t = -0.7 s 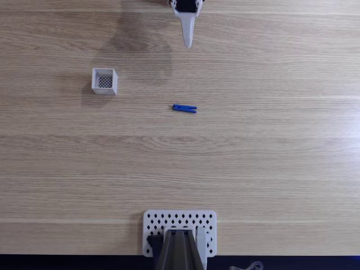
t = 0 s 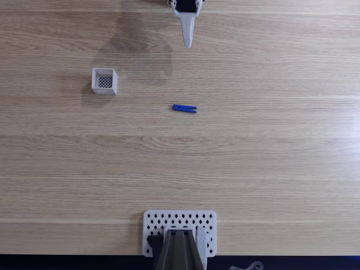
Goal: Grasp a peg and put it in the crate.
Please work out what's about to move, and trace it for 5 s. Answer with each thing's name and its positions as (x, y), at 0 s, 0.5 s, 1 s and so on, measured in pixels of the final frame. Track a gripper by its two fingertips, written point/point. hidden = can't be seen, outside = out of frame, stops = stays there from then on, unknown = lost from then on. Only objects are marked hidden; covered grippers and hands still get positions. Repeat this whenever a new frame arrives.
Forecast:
blue clothes peg: (184, 109) (184, 109) (184, 109) (184, 109) (184, 109) (184, 109) (184, 109) (184, 109) (184, 105) (184, 99) (163, 82)
gripper: (190, 47)/(190, 47) (190, 47)/(190, 47) (190, 48)/(190, 48) (190, 65)/(190, 65) (185, 88)/(185, 88) (189, 103)/(189, 103) (192, 102)/(191, 112) (193, 101)/(191, 111) (192, 97)/(191, 105) (192, 95)/(192, 98) (176, 80)/(178, 82)

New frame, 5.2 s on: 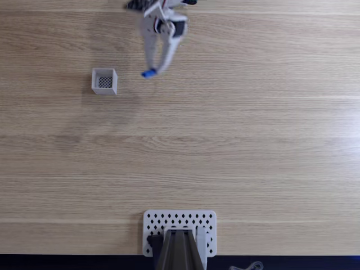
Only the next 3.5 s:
blue clothes peg: (150, 73) (125, 66) (107, 69) (98, 79) (103, 82) stops
gripper: (155, 70)/(157, 71) (125, 60)/(128, 61) (108, 73)/(110, 75) (102, 76)/(106, 78) (103, 75)/(104, 76) (137, 78)/(137, 78) (182, 51)/(182, 51) (187, 45)/(187, 45)

